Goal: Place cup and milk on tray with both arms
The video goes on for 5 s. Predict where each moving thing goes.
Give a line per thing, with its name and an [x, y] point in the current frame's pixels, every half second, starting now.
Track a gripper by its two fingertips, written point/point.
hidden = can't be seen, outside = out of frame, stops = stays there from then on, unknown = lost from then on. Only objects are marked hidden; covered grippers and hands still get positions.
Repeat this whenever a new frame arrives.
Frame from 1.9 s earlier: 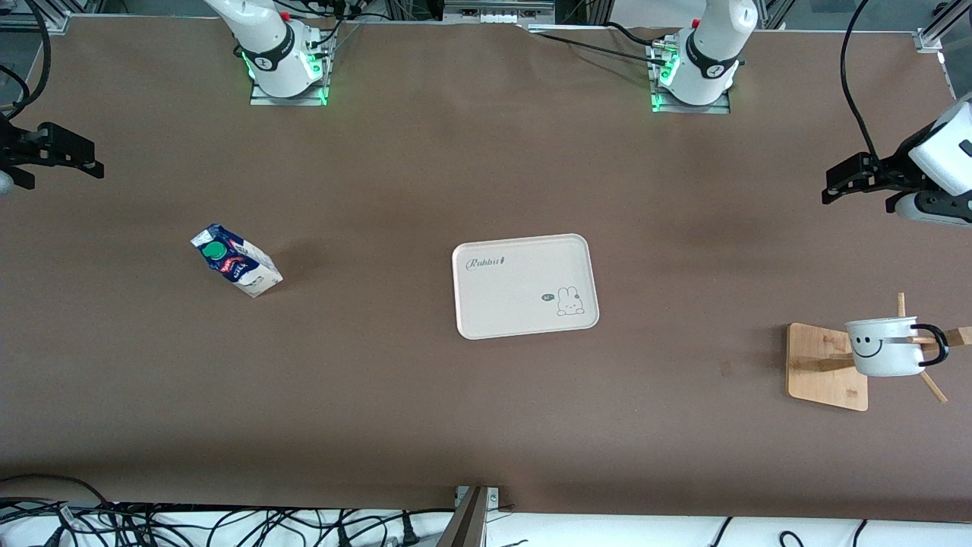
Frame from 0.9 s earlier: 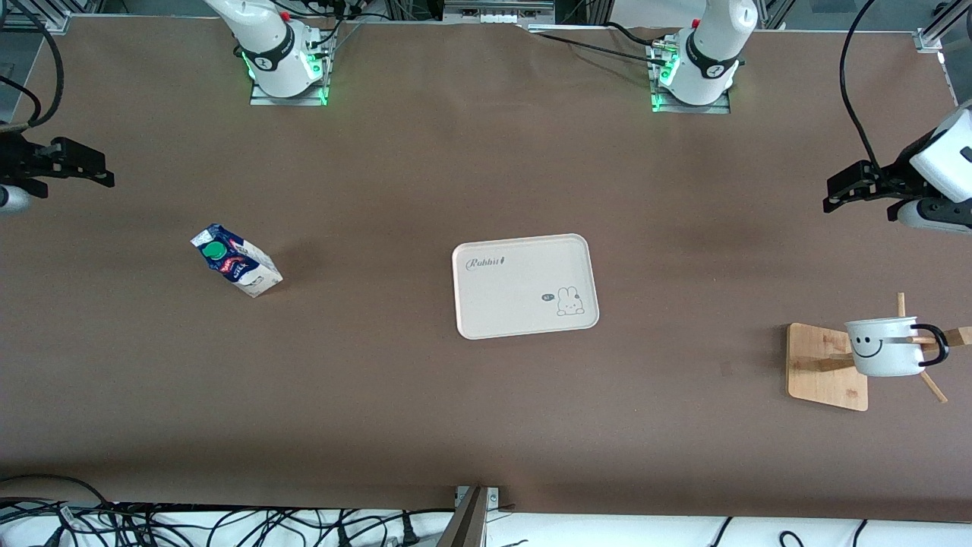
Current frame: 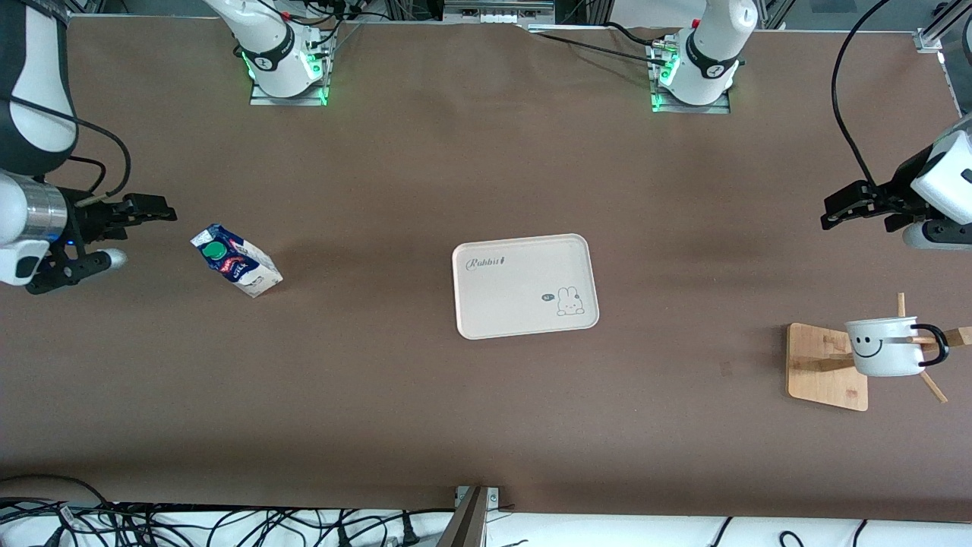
blue and white milk carton: [238, 260] [238, 260] [238, 260] [238, 260] [238, 260] [238, 260] [238, 260] [238, 262] [233, 268] [213, 272] [195, 259]
robot's left gripper: [824, 224]/[883, 227] [822, 226]/[880, 228] [804, 244]/[858, 245] [799, 273]/[850, 272] [822, 295]/[878, 296] [815, 313]/[871, 314] [824, 325]/[879, 326] [841, 330]/[870, 330] [851, 333]/[864, 333] [855, 333]/[859, 333] [833, 334]/[838, 334]
robot's right gripper: [126, 233]/[172, 216] [156, 249]/[198, 230] [167, 255]/[207, 233] [177, 260]/[215, 236] [183, 261]/[219, 237] [194, 262]/[230, 237] [200, 264]/[235, 239] [206, 261]/[233, 243] [206, 263]/[222, 252] [178, 261]/[195, 251] [152, 247]/[172, 240]

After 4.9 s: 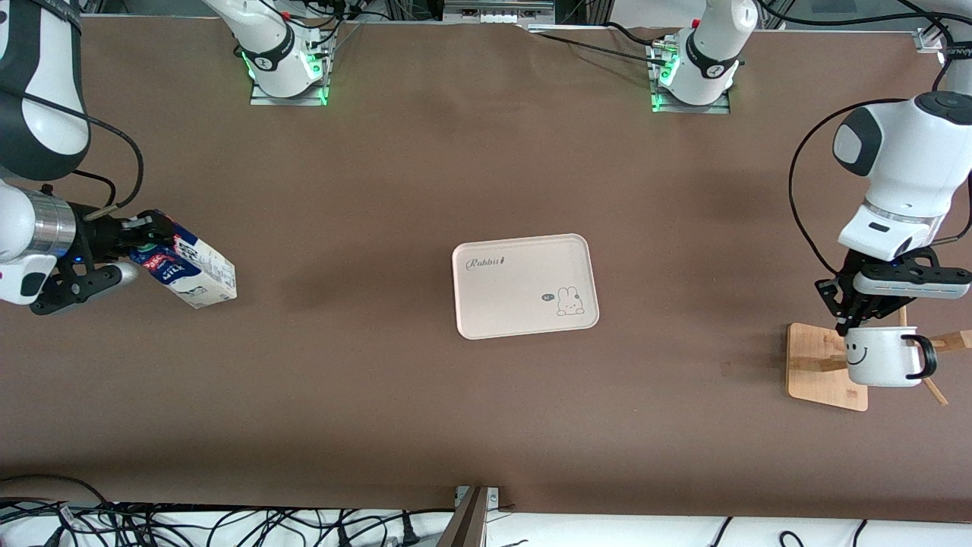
blue and white milk carton: [184, 261] [240, 251] [303, 242] [382, 238] [444, 239] [473, 241] [485, 242] [479, 246] [480, 250] stops
white smiley mug: [885, 356] [820, 343] [772, 320] [756, 275] [751, 244] [749, 233] [745, 218] [743, 209] stops
robot's left gripper: [841, 334]/[845, 334] [794, 321]/[798, 322] [747, 290]/[751, 291] [740, 241]/[744, 242] [746, 207]/[750, 208] [743, 208]/[747, 208] [736, 192]/[740, 193] stops
robot's right gripper: [153, 248]/[172, 240] [193, 242]/[213, 237] [280, 227]/[301, 224] [364, 219]/[386, 215] [433, 219]/[454, 216] [459, 218]/[479, 216] [476, 221]/[495, 219] [464, 234]/[483, 231] [462, 241]/[481, 238] [469, 244]/[489, 241] [457, 249]/[496, 243]

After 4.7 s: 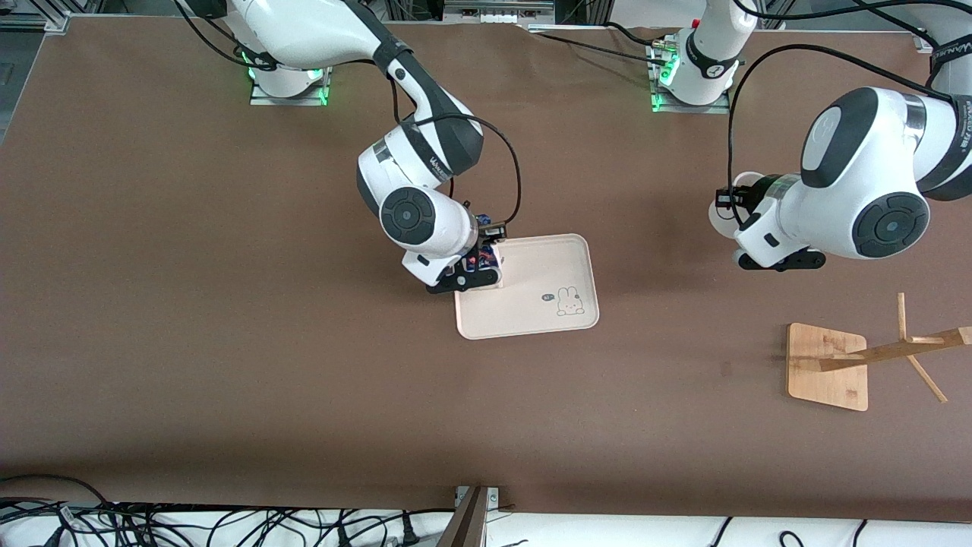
white smiley mug: [740, 207] [740, 207] [732, 207] [705, 212] [640, 228] [581, 244] [576, 251] [570, 257] stops
robot's left gripper: [731, 192]/[735, 192] [731, 191]/[734, 191] [730, 192]/[734, 192] [699, 203]/[702, 203] [612, 232]/[615, 232] [563, 239]/[566, 238] [549, 246]/[552, 246] [550, 255]/[553, 255] [546, 255]/[549, 254] [544, 259]/[557, 256] [541, 270]/[576, 262]
robot's right gripper: [469, 245]/[491, 241] [451, 252]/[495, 245] [407, 237]/[457, 234] [329, 212]/[384, 213] [233, 210]/[288, 216] [114, 218]/[173, 225] [62, 211]/[121, 220] [16, 190]/[75, 198] [11, 180]/[73, 188] [22, 172]/[88, 178] [22, 160]/[88, 166]

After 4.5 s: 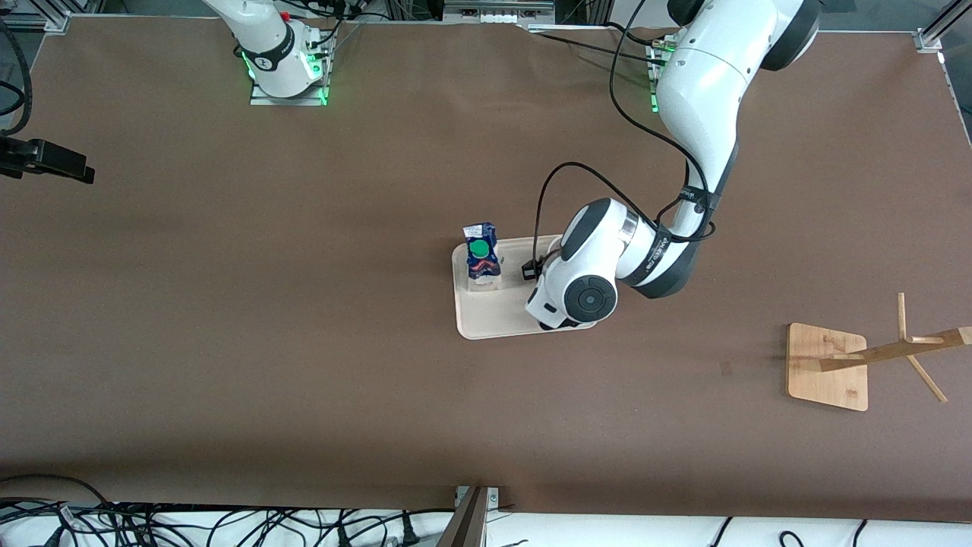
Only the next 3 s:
robot's left gripper: [543, 259]/[558, 256] [543, 271]/[579, 262] [596, 278]/[643, 263] [670, 216]/[725, 208] [769, 180]/[829, 186] [792, 181]/[850, 190] [807, 191]/[866, 198]

